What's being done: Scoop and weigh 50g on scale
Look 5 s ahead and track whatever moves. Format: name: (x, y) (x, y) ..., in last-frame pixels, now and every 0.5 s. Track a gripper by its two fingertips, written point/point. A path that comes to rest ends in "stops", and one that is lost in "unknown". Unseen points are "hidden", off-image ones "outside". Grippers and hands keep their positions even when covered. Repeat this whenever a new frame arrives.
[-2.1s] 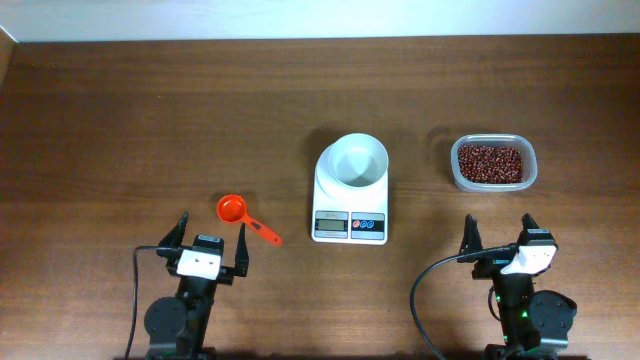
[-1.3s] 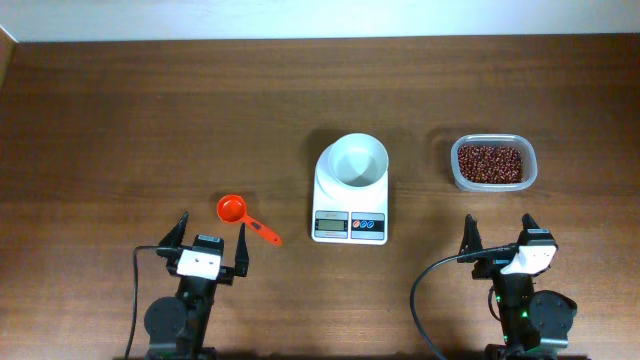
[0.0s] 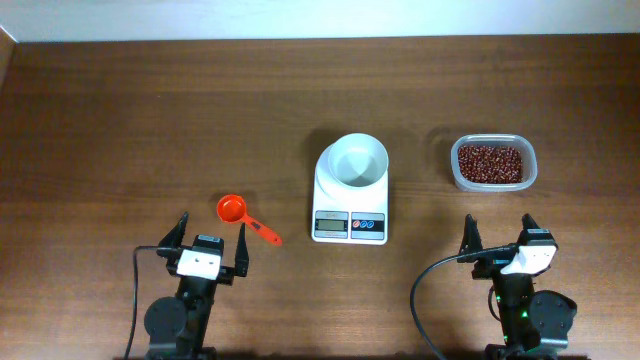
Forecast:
robot's left gripper: (188, 214)/(242, 224) (184, 209)/(239, 219) (164, 202)/(227, 209) (135, 213)/(201, 211) (144, 201)/(203, 188) (193, 203)/(242, 192) (195, 212)/(244, 200) (188, 223)/(238, 208) (181, 252)/(210, 213) (212, 242)/(224, 220) (216, 226)/(227, 209)

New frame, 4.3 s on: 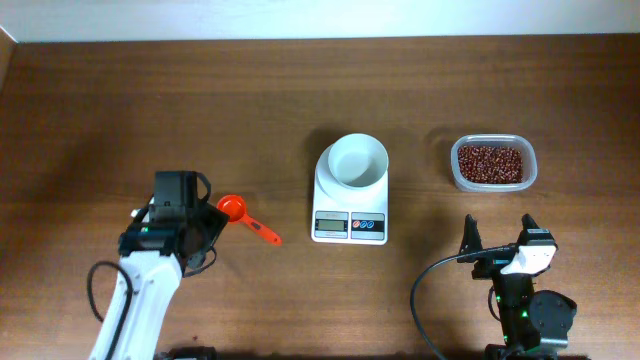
robot's left gripper: (201, 243)/(216, 218) (215, 231)/(228, 211) (218, 225)/(227, 212) (224, 221)/(232, 210) (218, 219)/(224, 212) (217, 225)/(225, 215) (218, 226)/(226, 217) (218, 224)/(225, 216) (222, 222)/(222, 222) (228, 217)/(228, 217) (221, 229)/(221, 229)
robot's right gripper: (469, 216)/(523, 215) (469, 216)/(523, 215) (469, 216)/(523, 215) (469, 216)/(523, 215) (469, 216)/(523, 215) (469, 216)/(523, 215) (469, 216)/(523, 215) (469, 216)/(523, 215) (469, 216)/(523, 215) (469, 216)/(523, 215) (410, 270)/(416, 257)

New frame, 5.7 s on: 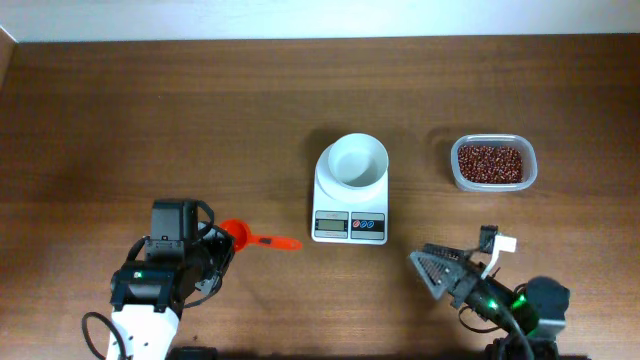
orange measuring scoop: (255, 236) (257, 238) (291, 249) (312, 250) (322, 251) (325, 258) (340, 269) (375, 262) (422, 238) (468, 215) (456, 227)
robot's left gripper: (230, 248)/(230, 248) (232, 249)/(232, 249) (263, 258)/(263, 258) (287, 255)/(287, 255) (295, 257)/(295, 257) (294, 262)/(299, 254) (266, 257)/(290, 224) (249, 265)/(279, 230) (245, 264)/(275, 228) (292, 236)/(292, 236) (336, 243)/(336, 243)
robot's right gripper: (413, 253)/(425, 246) (335, 255)/(350, 241) (316, 259)/(330, 248) (321, 257)/(330, 252) (323, 256)/(328, 253) (326, 254)/(326, 254) (341, 278)/(341, 278) (390, 267)/(390, 267) (461, 232)/(461, 232) (475, 229)/(475, 229) (462, 241)/(462, 241)

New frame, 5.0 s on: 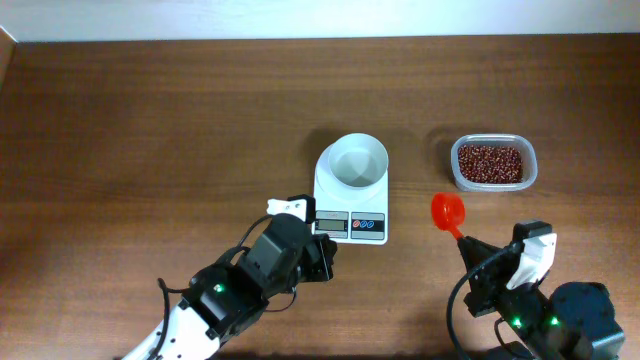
orange measuring scoop: (456, 226) (454, 234) (455, 241) (455, 243) (455, 244) (455, 244) (460, 242) (469, 239) stops
robot's left gripper: (334, 245)/(334, 245) (340, 240)/(340, 240) (360, 226)/(360, 226) (382, 231)/(382, 231) (378, 232)/(378, 232) (378, 232)/(378, 232) (370, 227)/(370, 227) (359, 221)/(359, 221) stops
robot's right gripper: (463, 240)/(463, 240) (460, 248)/(461, 248) (461, 250)/(461, 250) (461, 253)/(461, 253) (461, 254)/(461, 254) (461, 254)/(461, 254) (464, 253)/(465, 253) (475, 247)/(475, 247) stops

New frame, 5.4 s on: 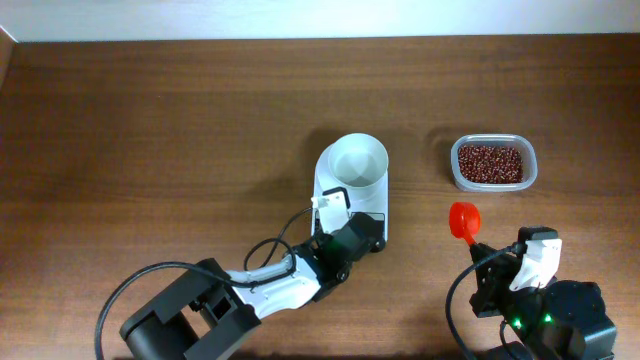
orange measuring scoop: (471, 237) (471, 236) (471, 236) (471, 236) (467, 195) (459, 186) (452, 191) stops
robot's left gripper: (356, 221)/(356, 221) (356, 220)/(356, 220) (357, 221)/(357, 221) (355, 224)/(355, 224) (343, 215)/(343, 215) (359, 228)/(359, 228) (356, 221)/(356, 221) stops
robot's right gripper: (475, 246)/(476, 246) (475, 246)/(476, 246) (475, 246)/(476, 246) (475, 245)/(476, 245) (470, 205)/(471, 205) (460, 194)/(461, 194) (452, 200)/(453, 200) stops

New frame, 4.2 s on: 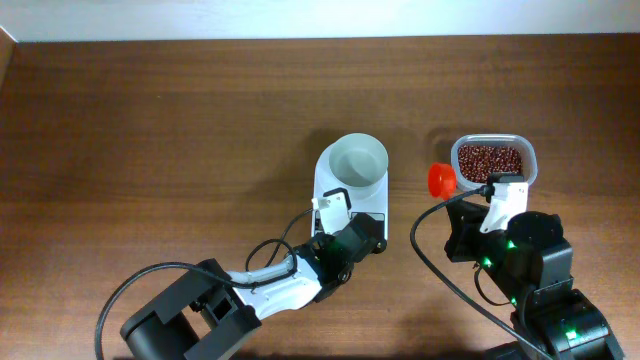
orange measuring scoop: (450, 194) (450, 194) (450, 195) (450, 193) (445, 182) (441, 183) (437, 194) (454, 205) (453, 208) stops
robot's left gripper: (358, 222)/(358, 222) (355, 220)/(355, 220) (356, 221)/(356, 221) (359, 232)/(359, 232) (311, 222)/(315, 222) (249, 208)/(299, 232) (265, 195)/(290, 243) (271, 197)/(295, 244) (260, 193)/(286, 238) (263, 191)/(288, 237) (262, 188)/(288, 234)
robot's right gripper: (452, 202)/(452, 202) (452, 204)/(452, 204) (452, 204)/(452, 204) (452, 201)/(452, 201) (448, 190)/(448, 190) (447, 177)/(448, 177) (439, 186)/(439, 186) (460, 212)/(461, 212) (457, 216)/(457, 216) stops

